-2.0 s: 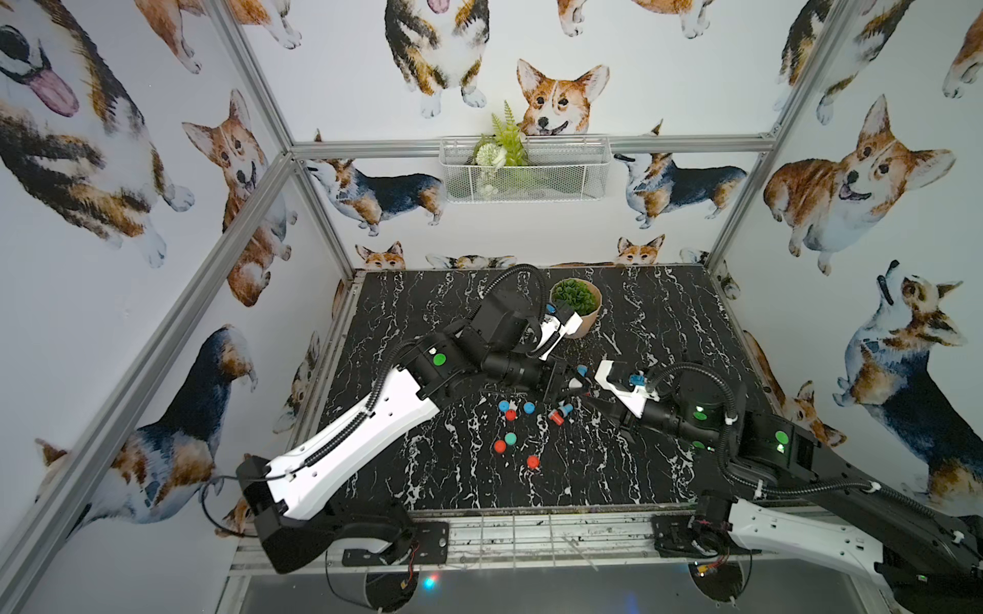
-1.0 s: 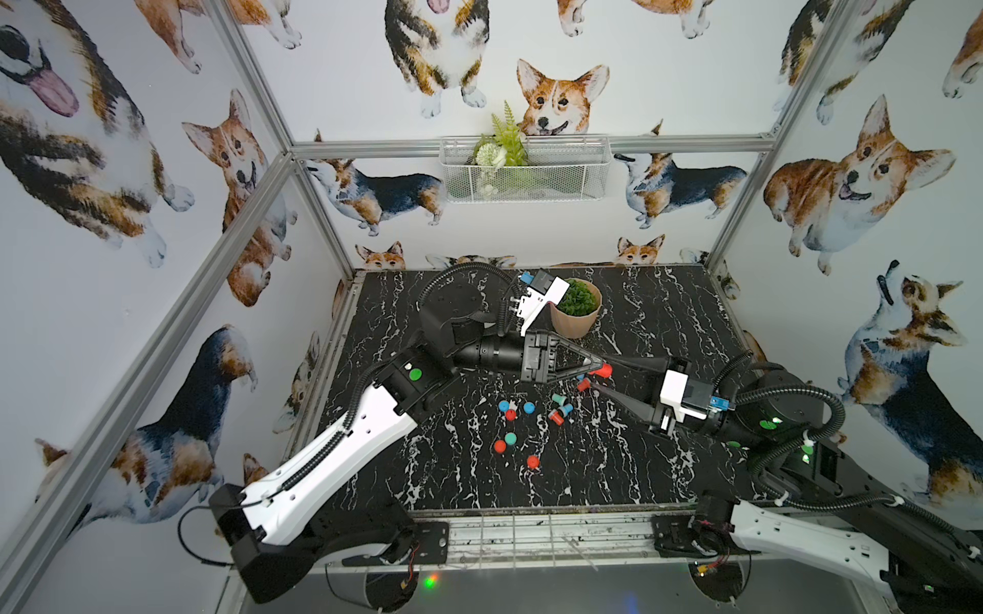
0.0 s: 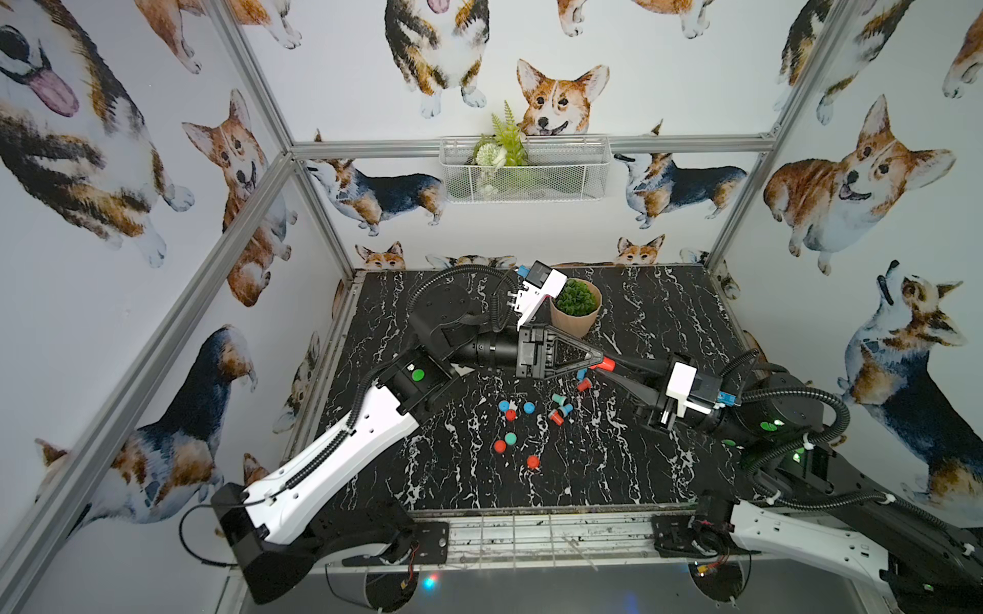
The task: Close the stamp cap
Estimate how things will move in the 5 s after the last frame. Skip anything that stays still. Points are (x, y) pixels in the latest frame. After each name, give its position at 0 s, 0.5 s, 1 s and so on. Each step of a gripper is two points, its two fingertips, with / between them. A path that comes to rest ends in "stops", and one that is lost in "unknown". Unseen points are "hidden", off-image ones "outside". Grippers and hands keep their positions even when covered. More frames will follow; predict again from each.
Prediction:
red stamp: (605, 365) (588, 353) (556, 368) (544, 415) (534, 454) (533, 457) (533, 459) (533, 461) (533, 462) (558, 442) (603, 406)
red stamp cap: (533, 462) (533, 462) (533, 462) (533, 462) (533, 462) (533, 462) (533, 462) (533, 462) (533, 464) (558, 445) (603, 408)
left gripper: (604, 358)/(601, 364) (559, 324)/(558, 328) (499, 321)/(498, 327) (473, 332)/(470, 340) (451, 341)/(448, 351) stops
right gripper: (596, 371)/(605, 358) (584, 362)/(593, 348) (556, 375)/(562, 364) (542, 418)/(550, 412) (530, 454)/(540, 452) (528, 457)/(539, 456) (527, 459)/(539, 457) (527, 464)/(539, 457) (527, 465)/(539, 459) (552, 443)/(564, 440) (597, 405)/(609, 404)

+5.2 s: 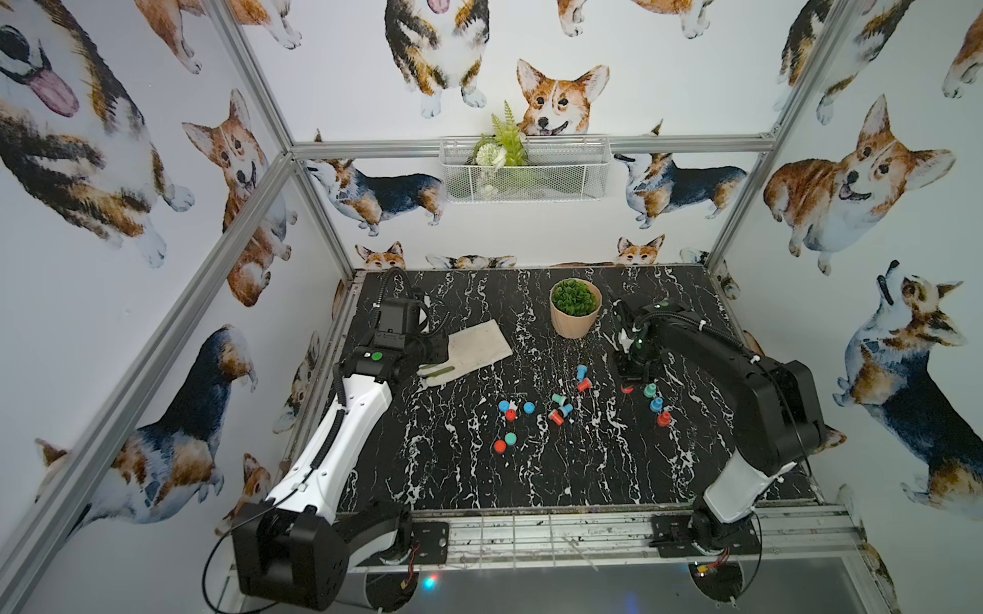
red stamp: (627, 387) (636, 379) (642, 376) (644, 375) (644, 374) (644, 373) (644, 373) hidden hidden hidden hidden
red stamp cap: (627, 388) (636, 381) (642, 377) (644, 378) (644, 378) (644, 378) (644, 378) hidden hidden hidden hidden
right gripper: (620, 385)/(633, 385) (630, 377)/(642, 377) (636, 373)/(648, 373) (637, 372)/(650, 372) (637, 369)/(652, 369) (625, 367)/(644, 367) (588, 384)/(606, 382) (568, 401)/(584, 397) (557, 413)/(571, 408) (550, 420)/(564, 414) (552, 420)/(564, 414)

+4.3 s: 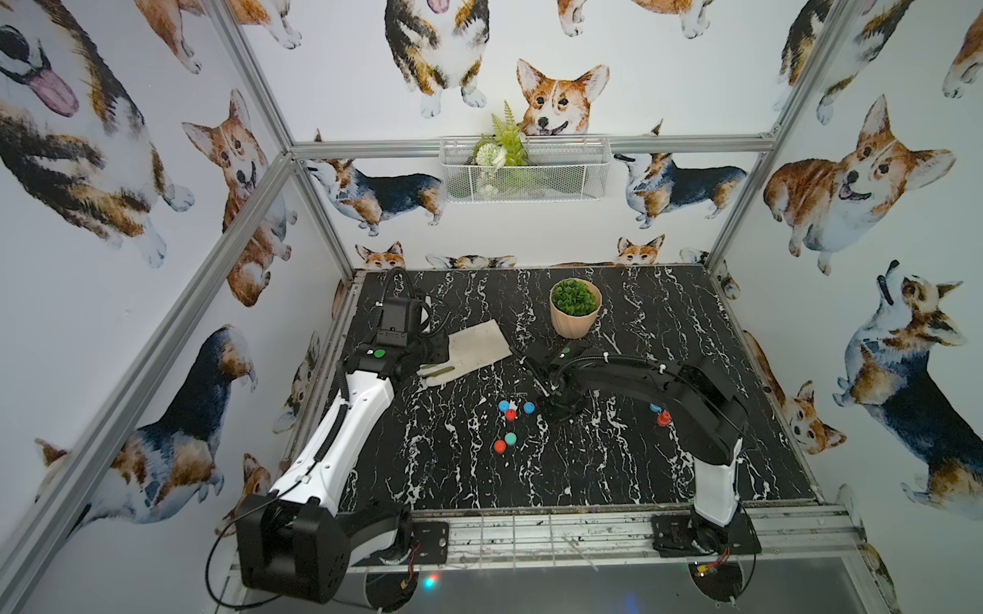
red stamp: hidden hidden hidden hidden (559, 398) (558, 396) (558, 393) (561, 390) (578, 362) (590, 348) (590, 348)
left gripper: (448, 345)/(445, 355) (449, 345)/(446, 355) (450, 345)/(447, 355) (482, 350)/(477, 363) (532, 376)/(528, 392) (560, 386)/(556, 400) (564, 388)/(561, 397) (564, 384)/(561, 393) (579, 355)/(576, 361) (590, 341)/(587, 347) (589, 340)/(586, 347)
right gripper: (550, 421)/(564, 414) (551, 420)/(564, 414) (553, 419)/(564, 414) (561, 416)/(570, 409) (557, 406)/(563, 397) (556, 402)/(562, 393) (557, 400)/(564, 389) (561, 399)/(568, 384) (582, 376)/(594, 348) (581, 359)/(596, 338) (581, 357)/(595, 339)

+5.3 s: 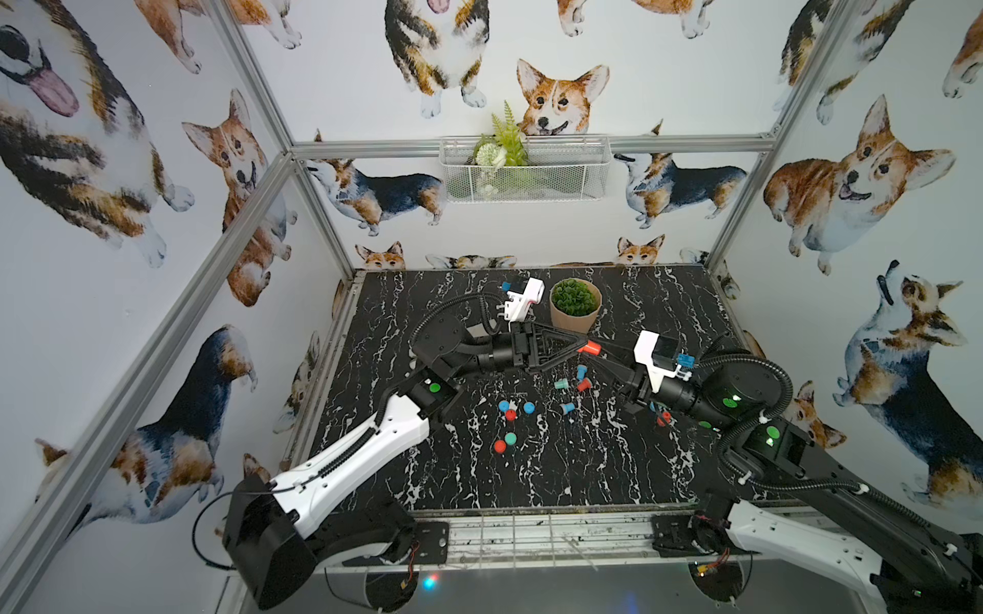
red stamp: (590, 348) (590, 347) (578, 353) (565, 359) (541, 384) (519, 405) (512, 409) (511, 412) (524, 424) (530, 430) (540, 426)
red stamp cap: (510, 414) (510, 414) (510, 414) (510, 414) (510, 414) (510, 414) (510, 414) (510, 414) (523, 427) (530, 432) (540, 429)
left gripper: (588, 339)/(585, 347) (588, 339)/(585, 345) (544, 332)/(541, 338) (499, 324)/(498, 330) (474, 332)/(471, 339) (452, 338)/(448, 347) stops
right gripper: (582, 356)/(593, 341) (585, 353)/(593, 342) (574, 360)/(581, 348) (564, 367)/(570, 355) (538, 388)/(547, 381) (515, 406)/(525, 403) (508, 409)/(518, 407) (507, 412)/(518, 411) (518, 425)/(530, 421) (524, 432)/(535, 426) (534, 428)/(546, 423)

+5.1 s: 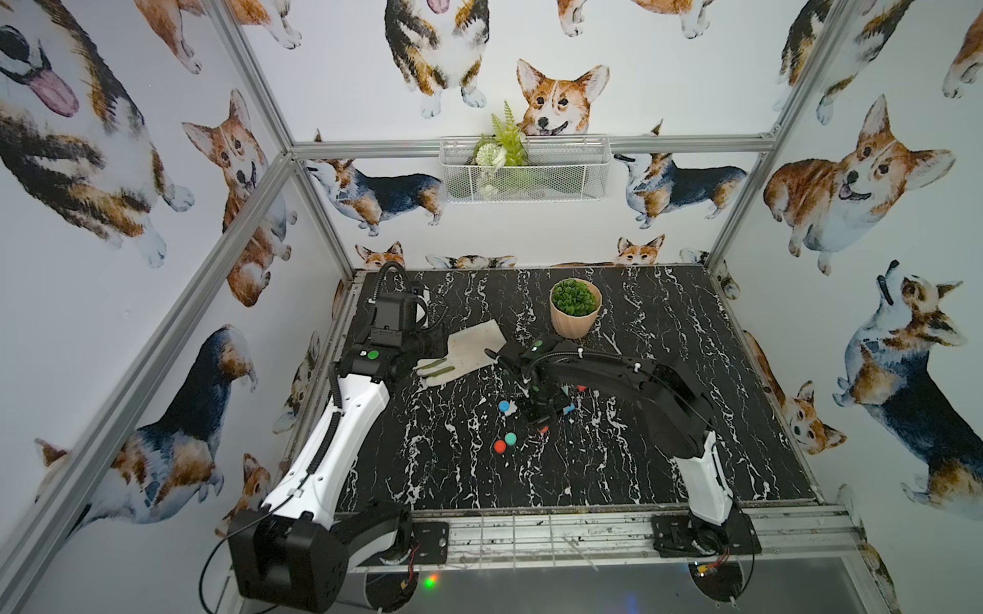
red stamp: (542, 425) (591, 408) (648, 428) (670, 437) stops
red stamp cap: (542, 428) (591, 410) (648, 430) (670, 439) stops
right gripper: (536, 427)/(548, 422) (585, 408)/(597, 407) (644, 425)/(656, 427) (665, 433)/(677, 437) (670, 434)/(682, 439) (666, 436)/(679, 442) (663, 437)/(678, 444) (662, 436)/(680, 444) (662, 431)/(682, 441) (657, 420)/(675, 428) (606, 403)/(623, 405)

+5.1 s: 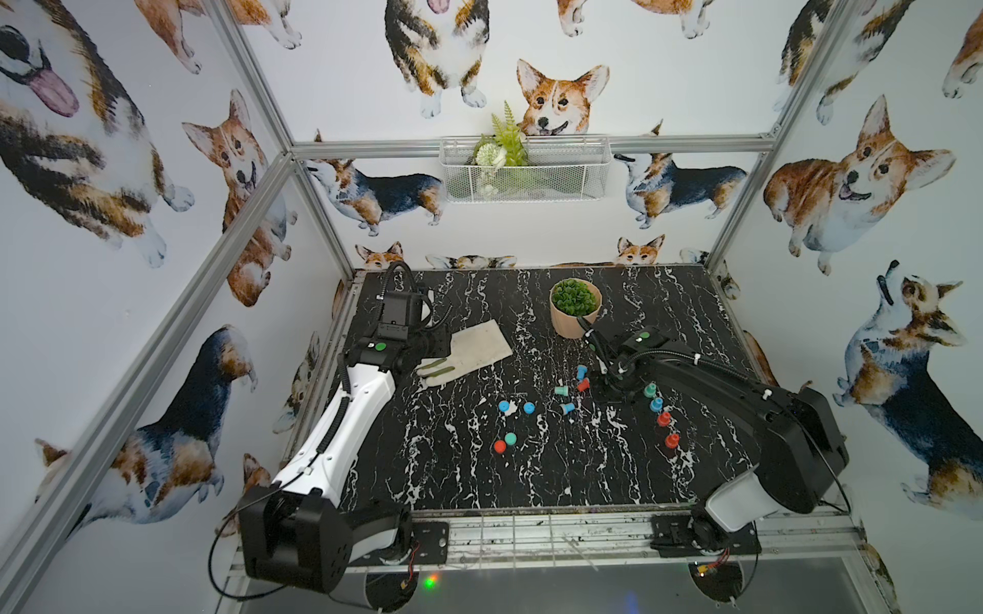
blue stamp: (567, 408) (567, 408) (567, 408) (567, 408) (564, 408) (561, 402) (560, 393) (559, 384) (558, 377) stops
left gripper: (452, 338)/(448, 347) (452, 338)/(448, 347) (452, 338)/(448, 347) (452, 338)/(448, 347) (452, 338)/(448, 347) (455, 339)/(452, 349) (489, 346)/(485, 357) (527, 356)/(522, 368) (553, 365)/(549, 377) (564, 368)/(560, 379) (564, 368)/(561, 378)
right gripper: (596, 399)/(613, 401) (576, 407)/(587, 401) (571, 410)/(578, 398) (565, 414)/(571, 402) (562, 414)/(567, 404) (560, 407)/(566, 397) (559, 398)/(564, 388) (559, 390)/(563, 380) (558, 383)/(562, 373) (559, 381)/(564, 368) (561, 382)/(567, 365)

